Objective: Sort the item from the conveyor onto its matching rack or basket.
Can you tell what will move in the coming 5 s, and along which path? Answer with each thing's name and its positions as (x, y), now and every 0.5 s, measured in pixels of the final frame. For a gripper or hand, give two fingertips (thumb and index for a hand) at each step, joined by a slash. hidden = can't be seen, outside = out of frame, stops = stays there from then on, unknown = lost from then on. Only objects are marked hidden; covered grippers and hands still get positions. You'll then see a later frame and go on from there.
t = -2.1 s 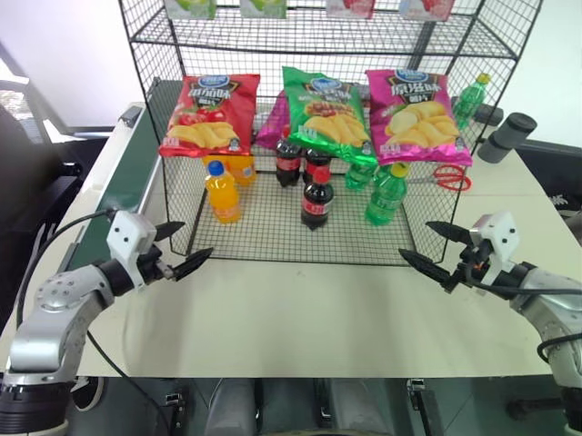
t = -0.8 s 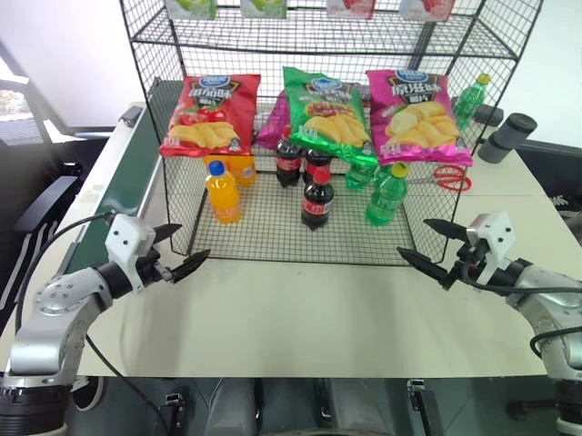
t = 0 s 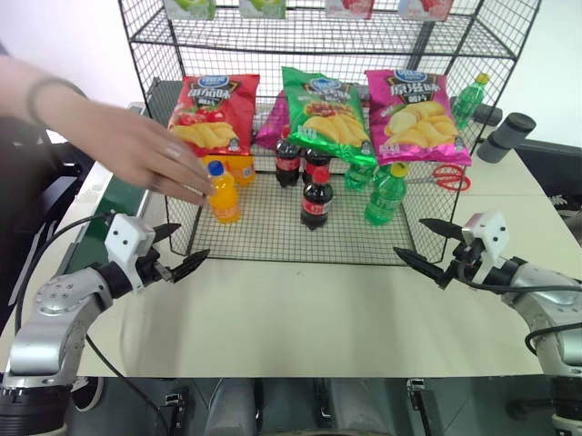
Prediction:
cola bottle with red cap: (316, 199) (294, 200) (266, 201) (238, 203) (120, 75) (132, 68) (155, 84) (148, 89) (141, 98) (134, 109) (127, 122)
left gripper: (182, 224)/(210, 250) (181, 225)/(209, 250) (179, 225)/(208, 249) (177, 225)/(207, 249) (133, 212)/(170, 226) (81, 203)/(125, 206) (62, 213)/(108, 210) (68, 216)/(116, 215) (65, 219)/(114, 217) (64, 222)/(112, 219) (60, 225)/(109, 221)
right gripper: (418, 220)/(393, 247) (414, 221)/(390, 248) (411, 221)/(387, 248) (408, 222)/(384, 248) (397, 222)/(374, 249) (367, 221)/(344, 250) (330, 221)/(306, 251) (326, 222)/(301, 251) (322, 224)/(298, 253) (318, 226)/(294, 257) (316, 225)/(293, 256)
human hand: (202, 184)/(216, 192) (236, 183)/(257, 193) (227, 165)/(252, 174) (218, 147)/(247, 154) (94, 41)/(125, 44) (73, 40)/(96, 33) (32, 45)/(53, 36) outside outside outside outside

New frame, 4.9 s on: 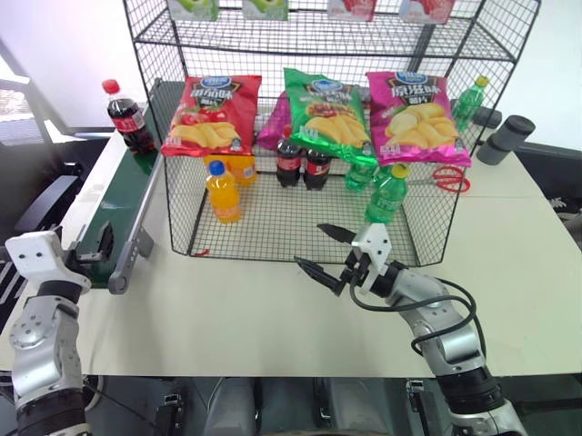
cola bottle with red cap: (129, 119) (119, 136) (109, 153) (99, 171) (88, 193) (76, 213) (69, 228) (123, 203) (235, 239) (266, 245) (267, 246)
left gripper: (61, 225)/(109, 221) (58, 224)/(107, 220) (55, 223)/(105, 219) (54, 223)/(105, 219) (58, 223)/(110, 218) (60, 223)/(111, 221) (65, 231)/(102, 225) (136, 214)/(169, 225) (239, 238)/(261, 266) (268, 243)/(284, 278) (271, 244)/(286, 278)
right gripper: (316, 225)/(294, 256) (315, 224)/(292, 255) (314, 223)/(290, 255) (312, 224)/(289, 256) (307, 230)/(286, 263) (305, 234)/(285, 268) (304, 234)/(285, 268) (298, 212)/(282, 249) (283, 224)/(271, 258) (271, 231)/(259, 263) (274, 235)/(263, 262)

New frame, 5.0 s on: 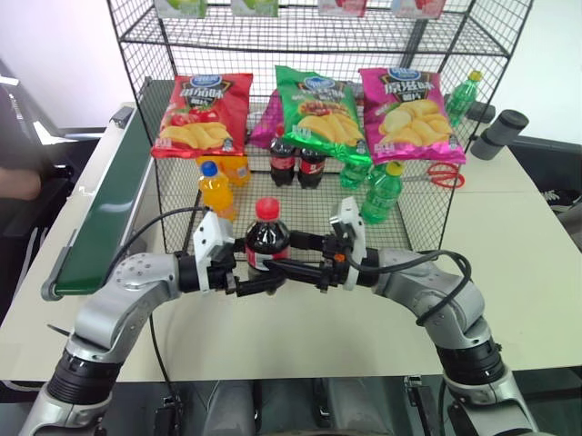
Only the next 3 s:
cola bottle with red cap: (267, 246) (287, 213) (298, 204) (299, 194) (302, 197) stops
left gripper: (271, 244)/(286, 278) (234, 243)/(254, 277) (211, 218)/(238, 249) (208, 216)/(237, 246) (210, 212)/(239, 243) (206, 216)/(235, 245) (202, 219)/(230, 246)
right gripper: (274, 235)/(263, 262) (295, 204)/(277, 223) (307, 198)/(287, 213) (309, 191)/(289, 205) (313, 189)/(284, 201) (363, 206)/(336, 229) (401, 214)/(376, 243)

